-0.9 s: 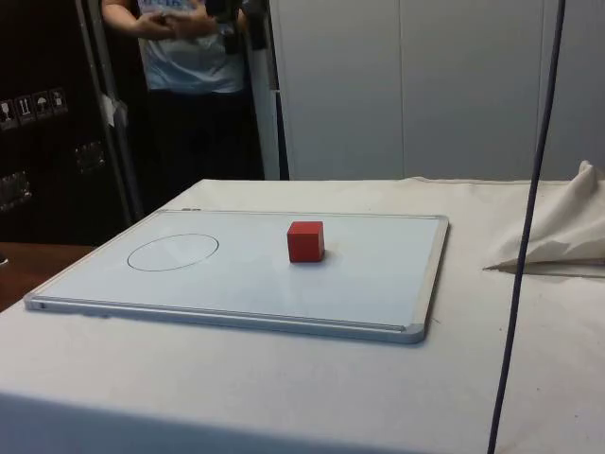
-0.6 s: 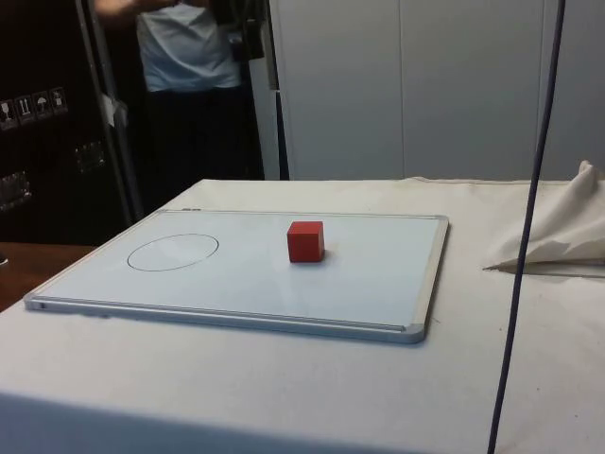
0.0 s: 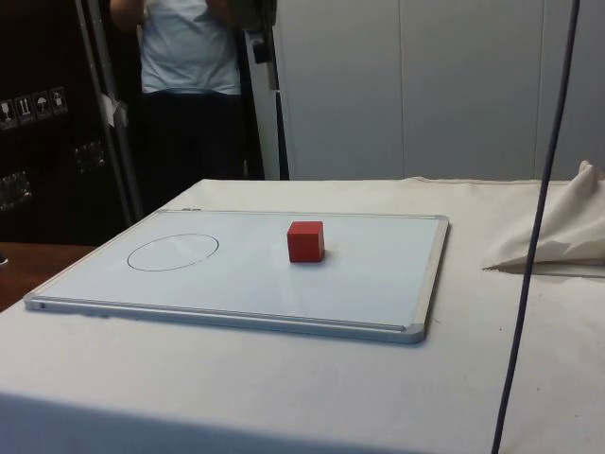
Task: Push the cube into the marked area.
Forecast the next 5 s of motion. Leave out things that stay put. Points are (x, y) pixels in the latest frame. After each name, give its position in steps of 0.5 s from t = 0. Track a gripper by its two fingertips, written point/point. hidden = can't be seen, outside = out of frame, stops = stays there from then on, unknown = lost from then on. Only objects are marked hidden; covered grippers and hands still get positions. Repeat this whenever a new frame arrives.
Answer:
red cube: (305, 241) (305, 241) (305, 241) (305, 241) (305, 241) (305, 241) (305, 241) (305, 241) (303, 241) (288, 240) (260, 239)
robot gripper: (261, 62)/(266, 61) (292, 76)/(295, 74) (310, 109)/(312, 107) (320, 143)/(321, 141) (329, 178)/(331, 176) (334, 206)/(336, 204) (334, 225)/(336, 223) (333, 241)/(335, 238) (327, 244)/(329, 241) (308, 241)/(310, 238) (279, 241)/(282, 238)

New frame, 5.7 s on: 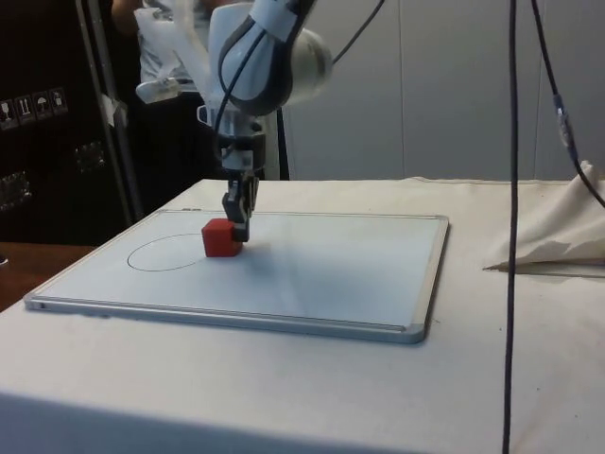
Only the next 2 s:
red cube: (221, 237) (201, 237) (181, 237) (173, 236) (173, 236)
robot gripper: (239, 241)/(242, 238) (219, 238)/(222, 235) (199, 234)/(202, 231) (196, 213)/(198, 211) (203, 181)/(206, 179)

